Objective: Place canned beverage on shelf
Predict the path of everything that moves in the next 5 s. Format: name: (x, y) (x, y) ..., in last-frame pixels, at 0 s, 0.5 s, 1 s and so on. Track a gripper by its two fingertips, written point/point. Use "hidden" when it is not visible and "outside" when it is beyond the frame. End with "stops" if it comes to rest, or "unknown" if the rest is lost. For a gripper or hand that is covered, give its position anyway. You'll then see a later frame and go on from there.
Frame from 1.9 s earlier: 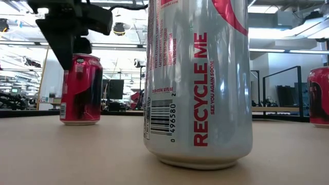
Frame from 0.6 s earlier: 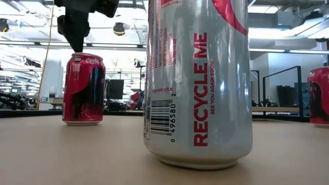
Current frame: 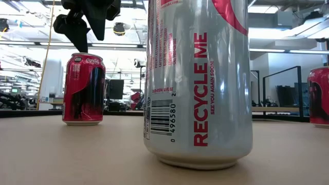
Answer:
red Coca-Cola can: (84, 89) (84, 89) (84, 89) (84, 88) (82, 81) (81, 75) (79, 72) (78, 82) (78, 88) stops
robot's left gripper: (89, 54)/(103, 38) (90, 61)/(105, 48) (85, 75)/(101, 62) (84, 80)/(95, 67) (102, 68)/(85, 55) (99, 58)/(75, 38) (94, 62)/(73, 43) (96, 64)/(74, 42) (94, 53)/(79, 27) (79, 53)/(100, 35) (78, 67)/(101, 53)

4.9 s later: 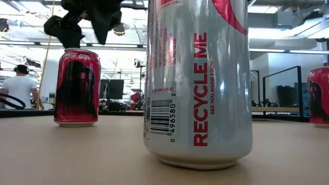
red Coca-Cola can: (78, 88) (80, 83) (83, 79) (84, 76) (79, 83) (75, 87) (73, 88) (71, 88) stops
robot's left gripper: (79, 61)/(102, 44) (79, 79)/(99, 69) (80, 76)/(87, 65) (99, 64)/(70, 53) (94, 74)/(56, 65) (96, 77)/(54, 68) (80, 66)/(40, 53) (51, 38)/(28, 21) (81, 32)/(105, 18) (77, 47)/(102, 39) (66, 60)/(92, 53)
robot's right gripper: outside/(206, 1) outside/(207, 1) outside/(206, 1) outside (208, 1)/(206, 3) (208, 2)/(206, 3) (208, 1)/(206, 2) (208, 1)/(206, 3) (208, 1)/(206, 2) (209, 2)/(207, 3) (211, 8)/(209, 9)

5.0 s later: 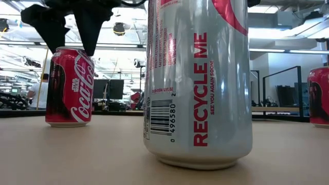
red Coca-Cola can: (70, 88) (70, 88) (86, 82) (99, 77) (100, 80) (104, 90) stops
robot's left gripper: (66, 60)/(92, 53) (71, 64)/(96, 57) (73, 75)/(93, 67) (105, 68)/(99, 58) (108, 72)/(91, 61) (91, 70)/(71, 59) (108, 41)/(97, 31) (113, 30)/(109, 21) (106, 43)/(101, 38) (104, 49)/(99, 47) (104, 50)/(99, 47)
robot's right gripper: (211, 8)/(209, 9) (211, 10)/(209, 11) (211, 10)/(209, 11) (210, 9)/(208, 10) (210, 8)/(208, 10) (210, 8)/(208, 10) (187, 4)/(186, 6) (123, 7)/(120, 20) (97, 32)/(96, 45) (99, 59)/(99, 68) (102, 65)/(103, 72)

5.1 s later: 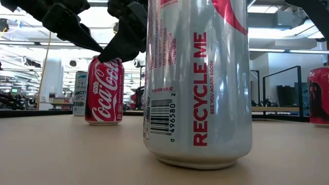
robot's left gripper: (104, 50)/(99, 47) (104, 50)/(98, 47) (103, 51)/(98, 48) (103, 51)/(98, 47) (103, 51)/(100, 46) (103, 52)/(101, 48) (104, 53)/(101, 48) (104, 53)/(101, 48) (110, 43)/(104, 37) stops
robot's right gripper: (102, 66)/(103, 72) (107, 43)/(107, 52) (148, 0)/(144, 12) (186, 24)/(184, 32) (185, 66)/(184, 69) (181, 77)/(181, 80) (181, 78)/(181, 81) (185, 65)/(184, 68) (224, 26)/(223, 40) (308, 45)/(306, 55) (322, 68)/(323, 70)

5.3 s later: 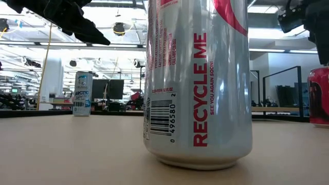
red Coca-Cola can: (325, 97) (325, 97) (325, 97) (322, 95) (315, 87) hidden hidden hidden hidden hidden hidden
robot's left gripper: (110, 42)/(103, 36) (110, 42)/(103, 36) (110, 43)/(103, 37) (110, 43)/(103, 36) (110, 42)/(102, 36) (109, 43)/(102, 36) (107, 46)/(99, 41) stops
robot's right gripper: (323, 67)/(324, 70) (324, 67)/(323, 72) outside outside (288, 61)/(287, 67) (208, 68)/(213, 72) (202, 78)/(208, 81) (200, 78)/(207, 82) (195, 78)/(203, 82) (193, 78)/(201, 82) (191, 78)/(199, 82)

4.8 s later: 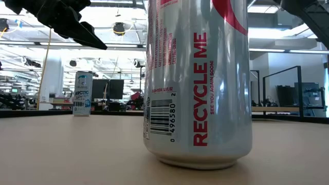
robot's left gripper: (107, 47)/(98, 41) (107, 47)/(98, 41) (107, 44)/(97, 37) (107, 44)/(98, 37) (107, 44)/(98, 37) (108, 44)/(98, 37) (107, 45)/(98, 38) (107, 45)/(98, 38) (107, 45)/(99, 37) (107, 45)/(99, 38) (125, 50)/(122, 42)
robot's right gripper: (192, 78)/(200, 82) (191, 78)/(199, 82) (188, 78)/(195, 81) (186, 78)/(193, 81) (185, 77)/(194, 81) (190, 72)/(196, 77) (207, 80)/(210, 83) (204, 86)/(204, 86) (195, 91)/(195, 91) (198, 79)/(198, 79) (188, 63)/(188, 63)

